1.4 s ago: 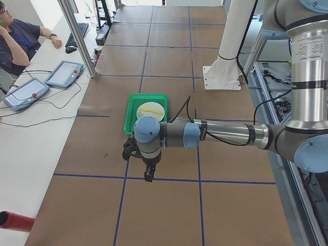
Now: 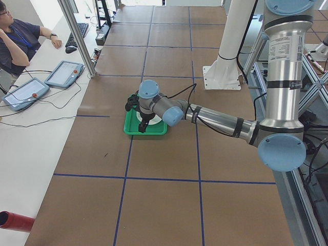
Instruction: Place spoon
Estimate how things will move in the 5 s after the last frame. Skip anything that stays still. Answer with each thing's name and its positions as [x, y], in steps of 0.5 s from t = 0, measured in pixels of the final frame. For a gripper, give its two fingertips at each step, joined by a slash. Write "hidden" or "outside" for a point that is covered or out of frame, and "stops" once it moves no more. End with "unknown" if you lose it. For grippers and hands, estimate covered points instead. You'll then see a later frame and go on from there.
yellow plastic spoon: hidden hidden [152, 110] [152, 110] [152, 110] [150, 109] [149, 108] [148, 106] [150, 96] stops
black robot gripper: [141, 133]/[143, 130] [144, 122]/[146, 119] [146, 114]/[149, 111] [148, 113]/[150, 111] [149, 113]/[151, 110] [149, 112]/[151, 109] [149, 111]/[150, 108] [149, 108]/[150, 106] [152, 98]/[152, 96] stops

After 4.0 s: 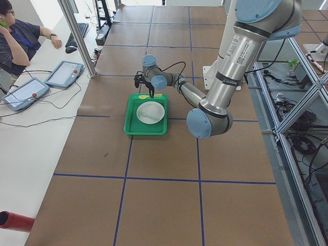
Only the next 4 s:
black robot gripper: [152, 98]/[152, 96] [152, 99]/[152, 97] [152, 99]/[152, 97] [151, 100]/[151, 97] [149, 100]/[149, 97] [146, 103]/[146, 100] [132, 126]/[134, 123] [129, 152]/[131, 149] [139, 182]/[141, 178]

